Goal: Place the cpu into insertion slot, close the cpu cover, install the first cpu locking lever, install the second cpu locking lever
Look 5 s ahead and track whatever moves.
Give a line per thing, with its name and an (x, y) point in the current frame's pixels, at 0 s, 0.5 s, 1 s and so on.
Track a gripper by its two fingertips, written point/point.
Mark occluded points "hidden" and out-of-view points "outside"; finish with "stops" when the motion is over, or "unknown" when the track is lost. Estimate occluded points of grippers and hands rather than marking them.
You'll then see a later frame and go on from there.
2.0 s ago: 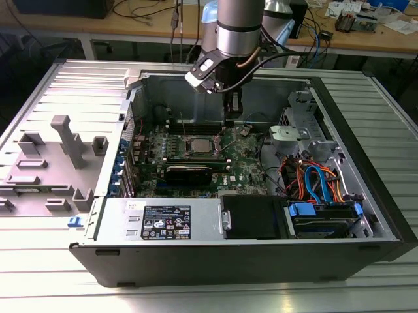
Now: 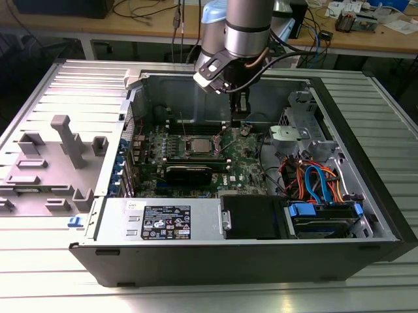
gripper: (235, 126)/(235, 126) (236, 126)/(236, 126) (236, 126)/(236, 126) (236, 126)/(236, 126) (239, 127)/(239, 126) (241, 127)/(241, 127) (241, 127)/(241, 127) (241, 127)/(241, 127) (242, 128)/(242, 128) (244, 129)/(244, 129) (243, 132)/(243, 132)

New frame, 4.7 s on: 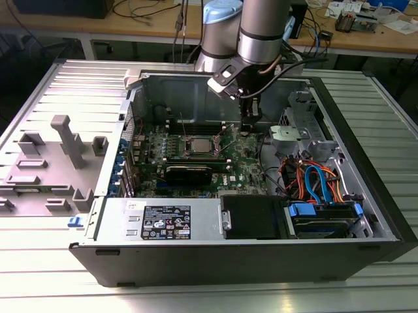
gripper: (244, 130)/(244, 130) (241, 133)/(241, 133) (239, 133)/(239, 133) (236, 133)/(236, 133) (233, 133)/(233, 133) (232, 133)/(232, 133) stops

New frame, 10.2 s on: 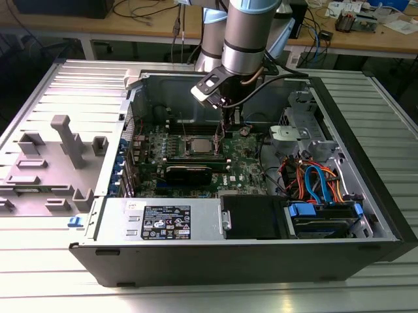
metal CPU socket cover: (217, 136) (217, 136) (216, 136) (210, 139) (202, 144) stops
thin metal CPU locking lever: (221, 142) (220, 142) (219, 141) (212, 145) (202, 152) stops
gripper: (227, 137)/(227, 137) (226, 137)/(225, 137) (223, 138)/(223, 137) (222, 138)/(222, 138) (221, 138)/(221, 138) (220, 138)/(220, 138) (216, 140)/(216, 140) (206, 141)/(206, 141) (199, 141)/(199, 141) (196, 141)/(196, 141) (192, 142)/(192, 142)

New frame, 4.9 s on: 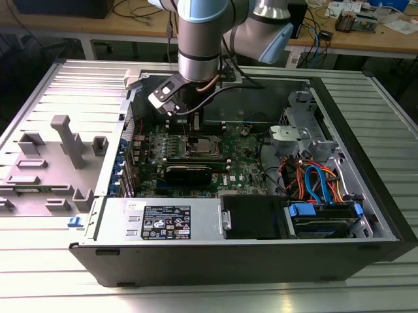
gripper: (193, 142)/(193, 141) (191, 143)/(191, 143) (191, 145)/(191, 145) (191, 143)/(191, 143) (196, 143)/(196, 143) (203, 144)/(203, 144) (203, 144)/(203, 144) (203, 144)/(203, 144) (203, 144)/(203, 144) (203, 142)/(203, 142) (203, 137)/(203, 137)

